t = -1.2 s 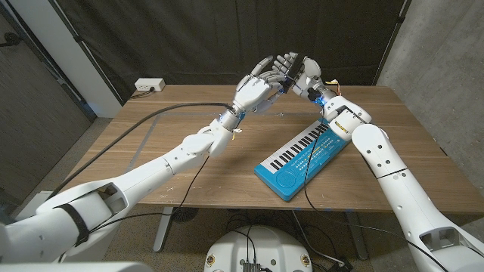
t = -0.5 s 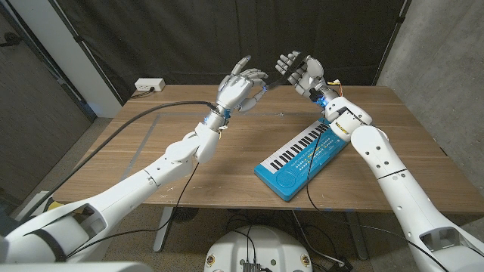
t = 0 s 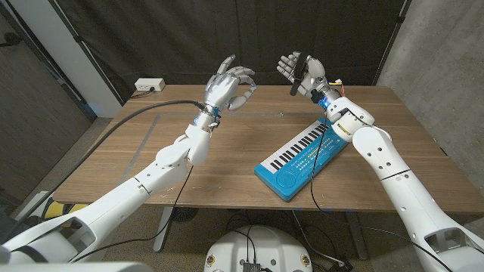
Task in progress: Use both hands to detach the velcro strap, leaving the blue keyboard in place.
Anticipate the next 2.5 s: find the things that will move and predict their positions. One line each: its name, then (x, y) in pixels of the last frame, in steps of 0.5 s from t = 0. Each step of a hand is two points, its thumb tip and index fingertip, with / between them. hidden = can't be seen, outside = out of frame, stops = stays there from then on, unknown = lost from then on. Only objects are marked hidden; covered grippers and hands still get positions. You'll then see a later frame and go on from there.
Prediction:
black velcro strap: (299, 73) (295, 75) (291, 77) (287, 81) (284, 86) (283, 88)
left robot hand: (254, 88)/(253, 84) (244, 83)/(242, 77) (233, 78)/(231, 70) (227, 75)/(223, 65) (224, 73)/(219, 62) (222, 70)/(216, 59)
right robot hand: (302, 59)/(294, 52) (295, 62)/(289, 56) (289, 66)/(283, 60) (285, 70)/(278, 66) (282, 76)/(275, 73) (281, 78)/(274, 76)

